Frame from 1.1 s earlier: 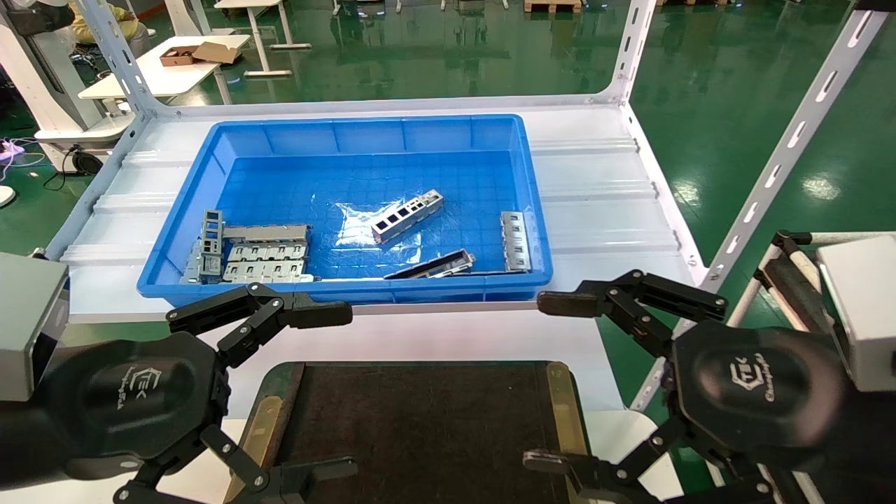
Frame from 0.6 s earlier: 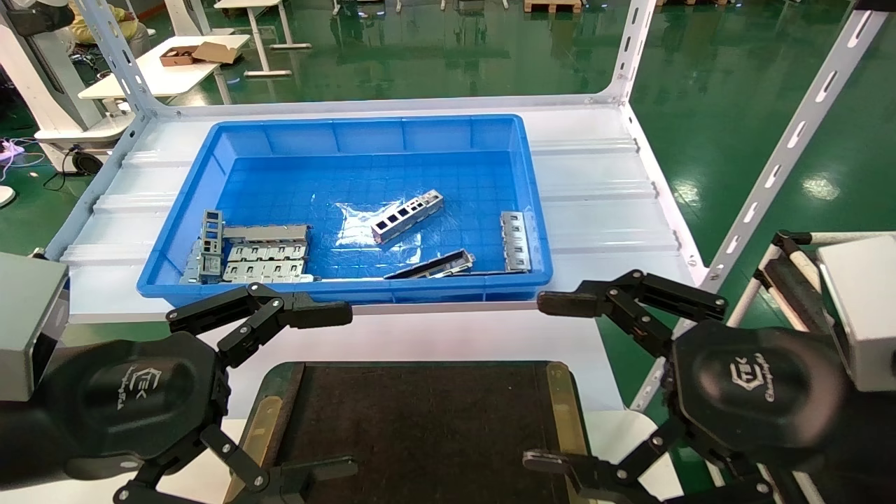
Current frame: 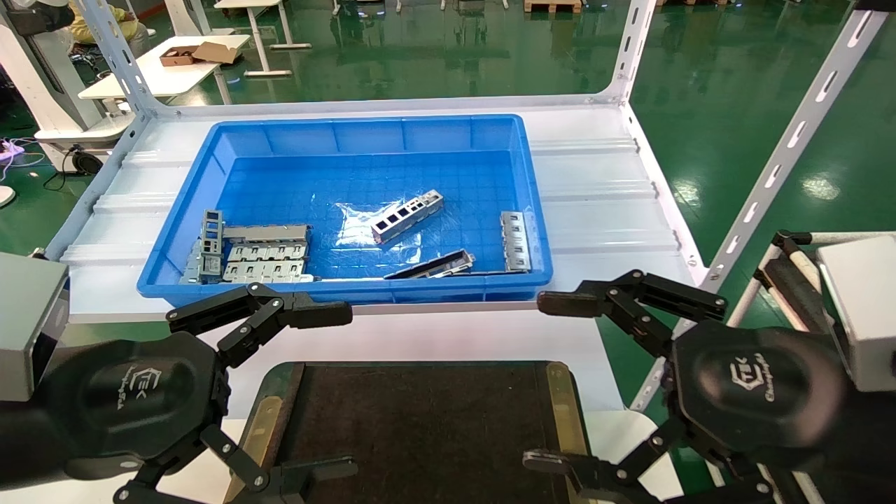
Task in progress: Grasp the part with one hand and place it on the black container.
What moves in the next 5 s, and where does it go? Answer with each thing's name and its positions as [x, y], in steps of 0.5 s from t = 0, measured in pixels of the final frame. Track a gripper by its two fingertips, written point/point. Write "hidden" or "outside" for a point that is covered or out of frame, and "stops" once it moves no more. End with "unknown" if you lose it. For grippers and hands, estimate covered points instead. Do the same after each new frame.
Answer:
perforated silver metal bracket: [407, 217] [407, 217] [407, 217] [407, 217] [407, 217] [407, 217] [408, 205] [409, 184] [431, 152] [459, 246] [467, 423]
robot's left gripper: [334, 452]/[333, 328] [358, 370]/[342, 276] [385, 250]/[354, 191] [395, 212]/[362, 169] [398, 224]/[366, 185] [393, 234]/[362, 201] [388, 236]/[367, 215] [389, 211]/[380, 202] [399, 162]/[391, 154] [413, 254]/[408, 242] [411, 432]/[406, 417]
robot's right gripper: [538, 461]/[538, 301] [538, 461]/[538, 301] [538, 461]/[538, 301] [538, 461]/[538, 301] [538, 460]/[538, 301] [532, 452]/[533, 306] [516, 421]/[519, 325] [508, 387]/[509, 353] [507, 373]/[507, 365] stops

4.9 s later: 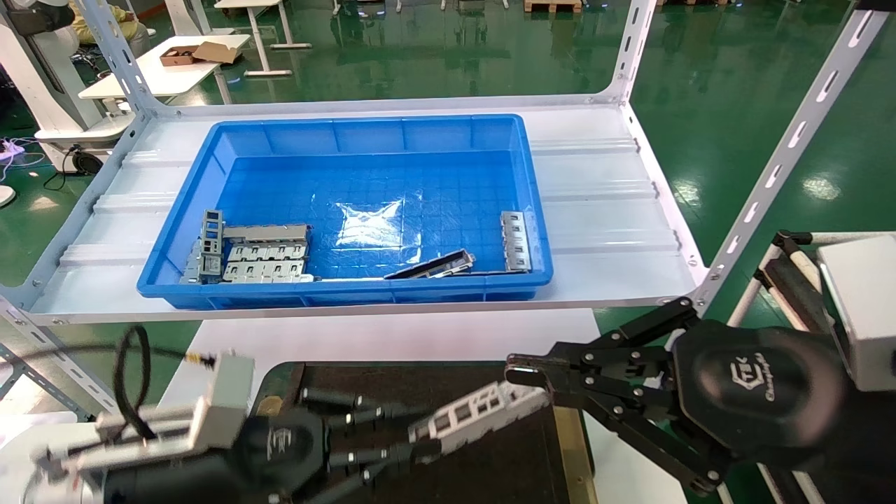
perforated silver metal bracket: [479, 414] [419, 458] [400, 435] [395, 426] [405, 420] [413, 421] [414, 424] stops
robot's left gripper: [414, 405]/[410, 389] [386, 478]/[379, 467] [379, 467]/[370, 462] [385, 455]/[376, 454] [396, 443]/[387, 444] [408, 447]/[399, 448] [411, 451]/[401, 453] [426, 441]/[407, 444] [450, 424]/[413, 418] [451, 456]/[409, 424] [418, 496]/[384, 439]
robot's right gripper: [507, 373]/[507, 365] [507, 373]/[507, 365] [507, 373]/[507, 365] [507, 373]/[507, 365] [507, 373]/[507, 365] [507, 373]/[507, 365] [507, 374]/[507, 364] [508, 393]/[510, 347] [520, 430]/[522, 320] [535, 456]/[535, 303] [538, 461]/[538, 301]

